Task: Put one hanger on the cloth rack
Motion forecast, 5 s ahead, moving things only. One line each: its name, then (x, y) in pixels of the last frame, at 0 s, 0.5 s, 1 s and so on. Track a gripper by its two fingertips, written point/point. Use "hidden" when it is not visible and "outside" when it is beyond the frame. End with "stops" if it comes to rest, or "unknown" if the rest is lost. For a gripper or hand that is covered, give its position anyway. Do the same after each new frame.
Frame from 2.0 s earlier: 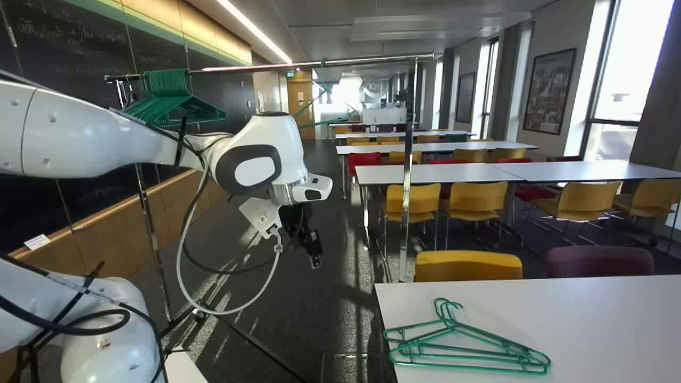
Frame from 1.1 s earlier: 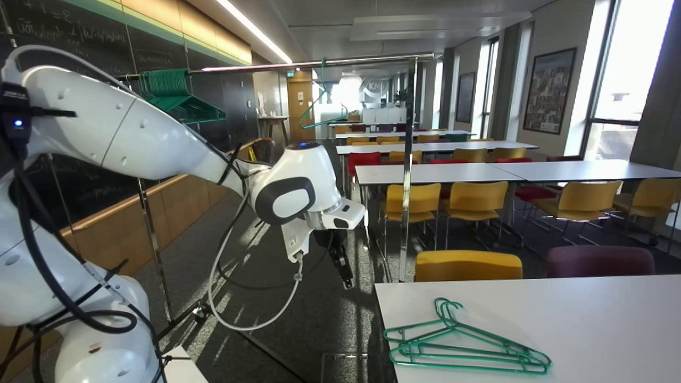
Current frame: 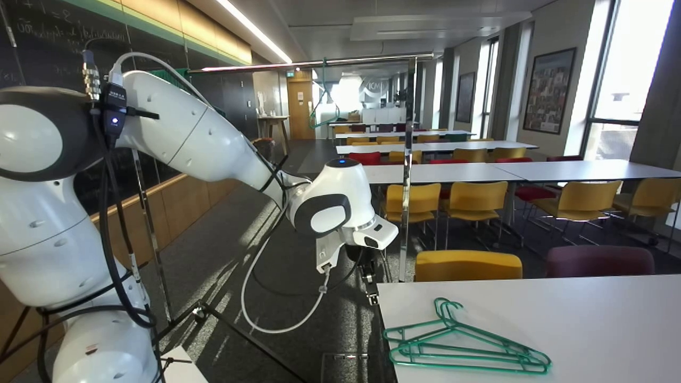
gripper: (377, 302)/(370, 278) (390, 312)/(386, 286) (416, 324)/(413, 297) (439, 338)/(436, 311) (453, 346)/(450, 319) (452, 348)/(449, 320) (452, 360)/(449, 332) (461, 372)/(458, 344) (466, 381)/(462, 353) outside/(467, 357) outside/(469, 357)

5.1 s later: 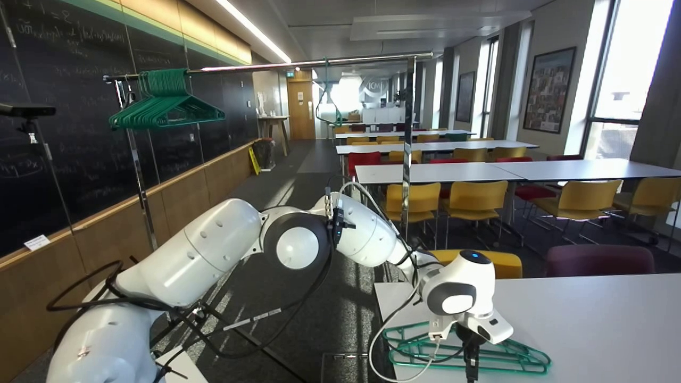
gripper: outside/(469, 357) outside/(472, 358) outside/(473, 358) outside/(475, 359) outside/(475, 364) (477, 382)/(476, 374) outside/(476, 373) outside/(475, 363) outside/(474, 360) outside/(471, 357) (469, 382)/(466, 355)

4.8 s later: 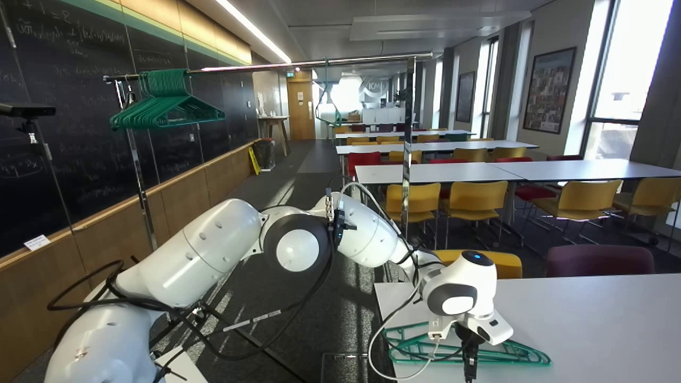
gripper: (470, 382)/(468, 354) outside/(466, 356) outside/(467, 357) outside/(469, 359) outside/(468, 359) outside/(467, 360) outside/(467, 361) outside/(467, 367) outside/(467, 369) outside/(469, 378) outside/(469, 382)

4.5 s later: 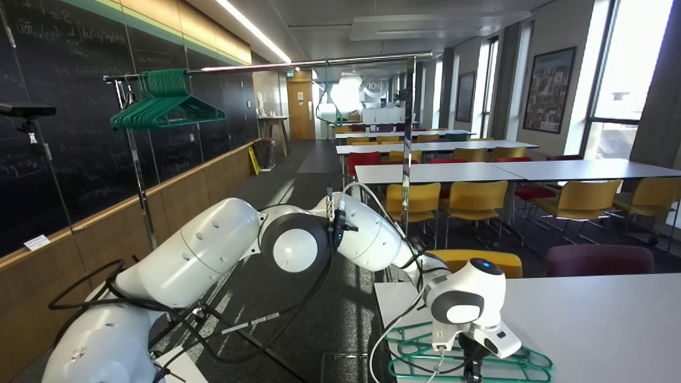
green plastic hanger: (469, 353) (470, 347) (471, 342) (472, 335) (444, 312) (420, 294) (401, 268) (397, 233) (408, 207) (429, 192) (431, 186)
gripper: outside/(469, 377) outside/(469, 382) (473, 377)/(472, 373) (474, 359)/(473, 356) (444, 333)/(443, 330) (415, 311)/(414, 308) (403, 287)/(402, 284) (396, 253)/(395, 250) (402, 227)/(402, 225) (438, 209)/(438, 206) (417, 236)/(417, 233)

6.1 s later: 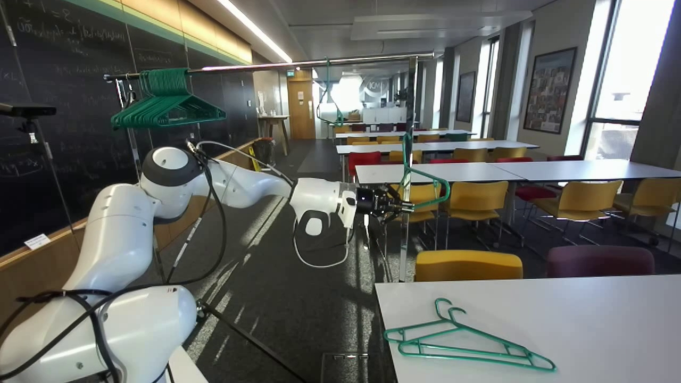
green plastic hanger: (413, 184) (406, 200) (384, 191) (360, 180) (362, 174) (369, 177) (367, 176) (356, 154) (360, 128) (360, 113) (354, 102)
gripper: (413, 209)/(413, 206) (411, 225)/(411, 222) (390, 219)/(390, 216) (360, 200)/(360, 197) (363, 192)/(363, 190) (369, 198)/(369, 195) (367, 199)/(367, 196) (362, 174)/(361, 171) (370, 149)/(370, 146) (371, 141)/(371, 139) (369, 127)/(369, 124)

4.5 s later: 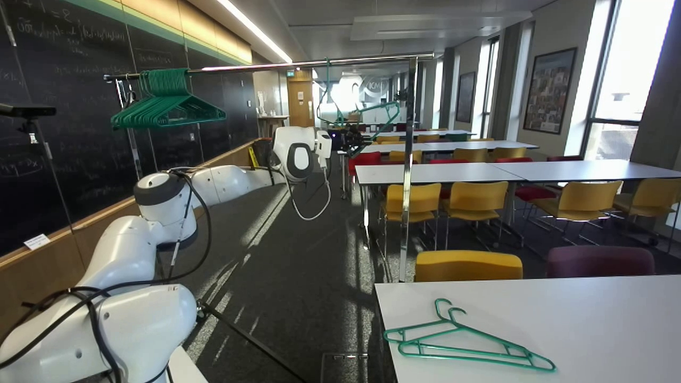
green plastic hanger: (360, 112) (354, 101) (349, 92) (348, 90) (347, 87) (350, 91) (360, 104) stops
green plastic hanger: (327, 103) (323, 103) (319, 102) (317, 102) (315, 102) (312, 102) (308, 103) (307, 104) (304, 104) (297, 105) (291, 105)
gripper: (371, 140)/(371, 138) (369, 126)/(369, 124) (366, 120)/(366, 118) (363, 116)/(363, 114) (364, 112)/(363, 109) (366, 112)/(365, 110) (366, 120)/(366, 118) (364, 130)/(362, 118) (357, 134)/(350, 111) (345, 121)/(335, 99) (329, 130)/(320, 110)

